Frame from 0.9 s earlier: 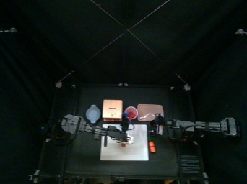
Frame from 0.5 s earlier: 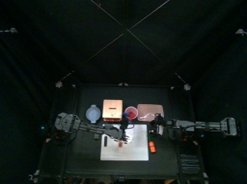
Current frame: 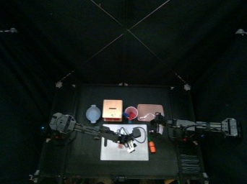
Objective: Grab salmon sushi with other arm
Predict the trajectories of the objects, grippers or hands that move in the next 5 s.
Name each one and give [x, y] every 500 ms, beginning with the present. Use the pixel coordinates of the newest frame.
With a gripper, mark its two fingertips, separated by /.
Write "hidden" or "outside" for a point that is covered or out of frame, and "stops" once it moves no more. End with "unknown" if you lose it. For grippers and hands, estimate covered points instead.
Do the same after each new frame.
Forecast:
left gripper: [136, 146]/[128, 148] [134, 138]/[134, 143] [112, 130]/[110, 136] [107, 126]/[106, 132] [105, 123]/[104, 130] [105, 123]/[104, 130] [105, 123]/[104, 130] [105, 123]/[104, 130] [104, 121]/[103, 128] [104, 119]/[103, 126] [104, 118]/[103, 125]
right gripper: [148, 128]/[149, 130] [147, 125]/[147, 126] [146, 121]/[146, 123] [146, 122]/[146, 124] [145, 123]/[145, 124] [140, 127]/[141, 129] [134, 138]/[134, 139] [127, 148]/[128, 149] [123, 148]/[125, 149] [120, 146]/[123, 146] [117, 145]/[123, 146]

